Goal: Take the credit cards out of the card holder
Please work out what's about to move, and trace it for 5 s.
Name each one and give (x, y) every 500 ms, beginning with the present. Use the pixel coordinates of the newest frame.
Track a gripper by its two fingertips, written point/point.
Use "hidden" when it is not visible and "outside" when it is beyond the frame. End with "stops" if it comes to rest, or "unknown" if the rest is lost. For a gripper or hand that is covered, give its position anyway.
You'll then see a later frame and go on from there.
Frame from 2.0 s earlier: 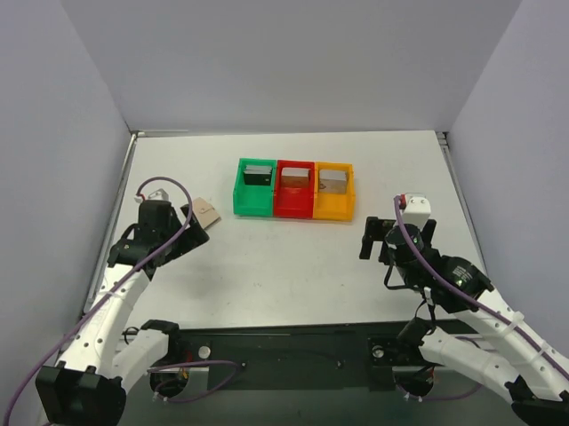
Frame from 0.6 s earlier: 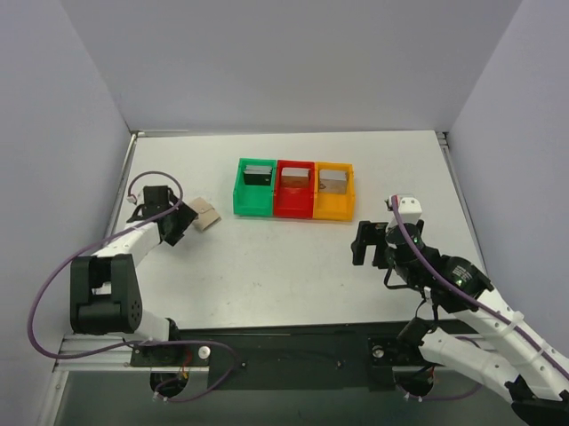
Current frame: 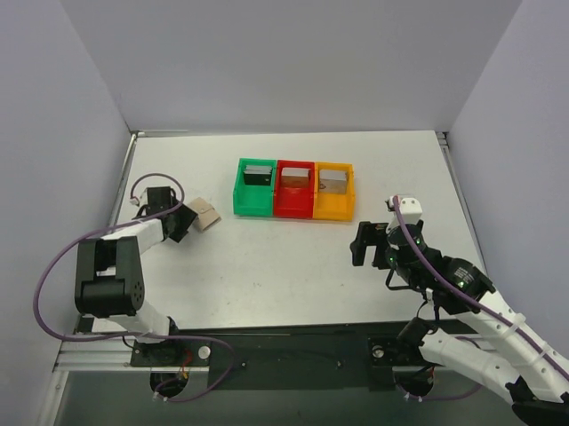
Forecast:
beige card holder: (204, 214) (204, 214) (204, 215) (208, 207) (246, 218) (279, 246) (282, 248) (284, 249) (284, 250) (285, 254) (288, 264)
robot's left gripper: (186, 231)/(195, 218) (189, 225)/(196, 218) (193, 220)/(193, 220) (192, 214)/(192, 214) (231, 220)/(231, 220) (264, 247)/(264, 247) (266, 247)/(266, 247) (268, 249)/(268, 249) (268, 250)/(271, 250) (271, 253)/(273, 253) (273, 250)/(276, 252)
robot's right gripper: (352, 246)/(387, 243) (351, 245)/(386, 243) (351, 245)/(386, 243) (341, 251)/(375, 247) (309, 255)/(333, 248) (296, 252)/(318, 248) (289, 245)/(309, 242) (287, 239)/(295, 237) (286, 239)/(289, 239) (287, 243)/(289, 242) (290, 252)/(292, 251)

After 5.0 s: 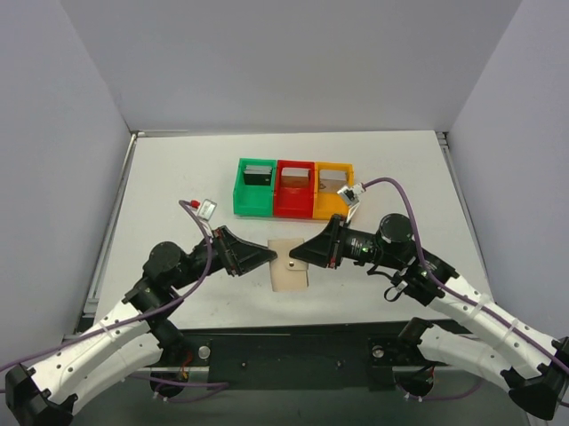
beige card holder: (288, 264) (286, 265) (285, 265) (283, 264) (280, 255) (277, 246) stops
robot's left gripper: (273, 249)/(276, 251) (279, 250)/(280, 252) (280, 252)/(280, 252) (274, 245)/(274, 245) (267, 229)/(268, 229) (271, 233)/(273, 234) stops
robot's right gripper: (290, 252)/(292, 251) (290, 254)/(291, 253) (289, 254)/(290, 253) (307, 249)/(320, 245) (294, 253)/(311, 245) (282, 245)/(302, 237) (277, 244)/(293, 237) stops

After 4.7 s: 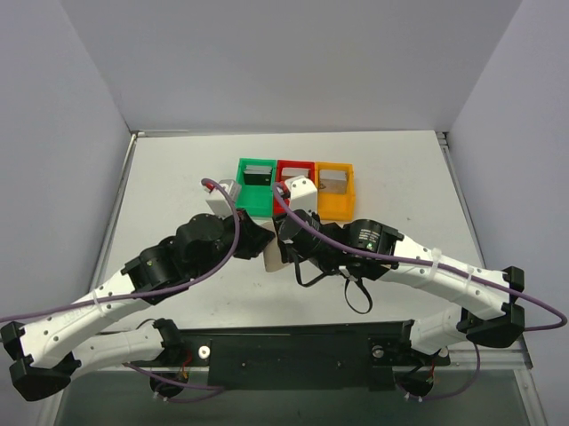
beige card holder: (277, 244) (277, 244) (277, 244) (277, 244) (276, 245) (278, 248) (284, 257) (291, 262) (292, 262) stops
robot's left gripper: (270, 232)/(271, 232) (270, 232)/(272, 232) (271, 232)/(272, 233) (270, 232)/(272, 232) (268, 232)/(270, 232) (270, 233)/(272, 234) (276, 245)/(277, 245) (285, 249)/(286, 249) stops
robot's right gripper: (281, 242)/(293, 237) (278, 245)/(289, 240) (280, 244)/(286, 241) (281, 242)/(283, 241) (291, 242)/(294, 241) (306, 242)/(309, 241) (312, 249)/(329, 245) (306, 250)/(319, 247) (309, 254)/(321, 250) stops

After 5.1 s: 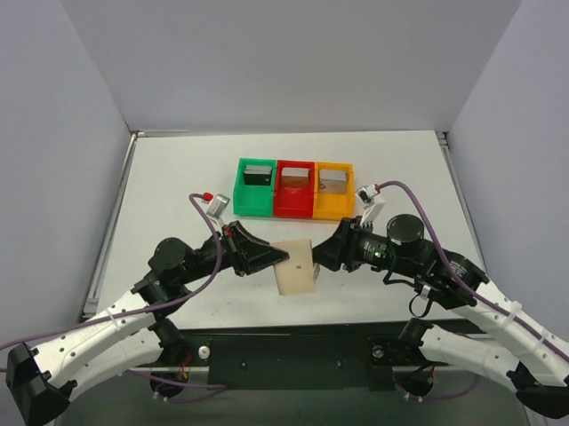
beige card holder: (294, 267) (297, 272) (289, 272) (288, 254) (288, 256) (290, 260) (293, 262) (296, 262) stops
robot's left gripper: (288, 251)/(288, 252) (291, 255)/(291, 255) (283, 254)/(283, 255) (280, 239)/(281, 239) (281, 241)/(282, 241) (284, 244)/(284, 245) (288, 245)/(288, 245) (290, 244)/(290, 244) (290, 246)/(289, 247) stops
robot's right gripper: (307, 254)/(315, 251) (297, 257)/(298, 256) (299, 258)/(306, 255) (313, 254)/(321, 247) (308, 259)/(317, 255) (309, 259)/(318, 255) (305, 259)/(311, 255) (307, 259)/(308, 258) (318, 264)/(324, 259) (323, 260)/(327, 254) (318, 256)/(322, 253)

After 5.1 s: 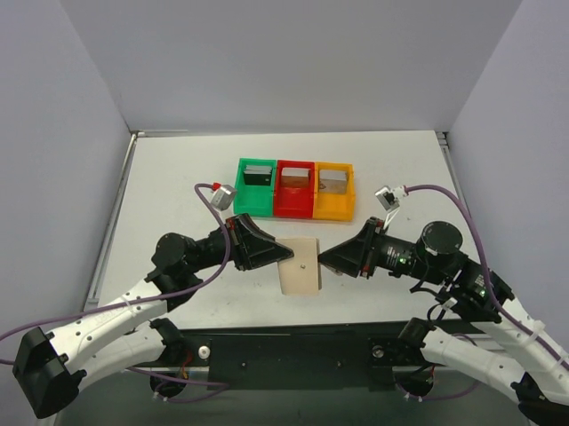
beige card holder: (298, 265) (299, 267) (304, 269) (316, 268) (314, 266) (312, 265) (315, 266) (312, 265) (309, 264) (306, 264) (304, 265)
robot's left gripper: (293, 249)/(293, 249) (295, 250)/(294, 250) (298, 248)/(294, 254) (296, 250)/(293, 257) (295, 253)/(294, 260) (294, 255)/(293, 259) (295, 258)/(295, 263) (297, 260)/(298, 268) (293, 263)/(298, 270) (292, 265)/(293, 272) (288, 268)/(288, 269)

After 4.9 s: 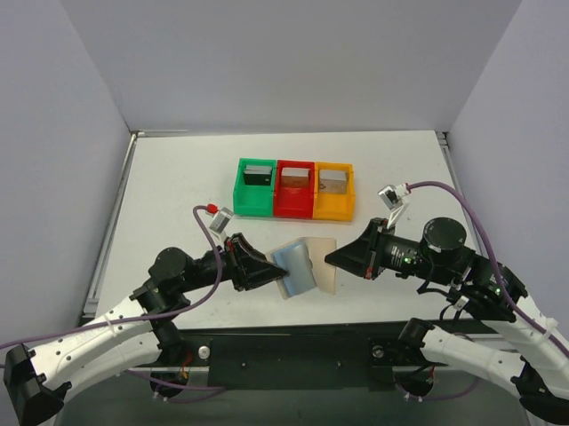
robot's left gripper: (287, 268)/(288, 270) (287, 263)/(287, 265) (285, 254)/(287, 255) (286, 259)/(288, 260) (280, 263)/(284, 264) (279, 259)/(283, 262) (280, 259)/(282, 260) stops
robot's right gripper: (325, 256)/(326, 255) (312, 261)/(323, 256) (318, 254)/(336, 250) (300, 255)/(318, 251) (301, 256)/(303, 256) (300, 256)/(302, 256) (302, 255)/(303, 255) (298, 256)/(306, 255) (287, 266)/(305, 257) (289, 264)/(307, 256) (302, 258)/(322, 250)

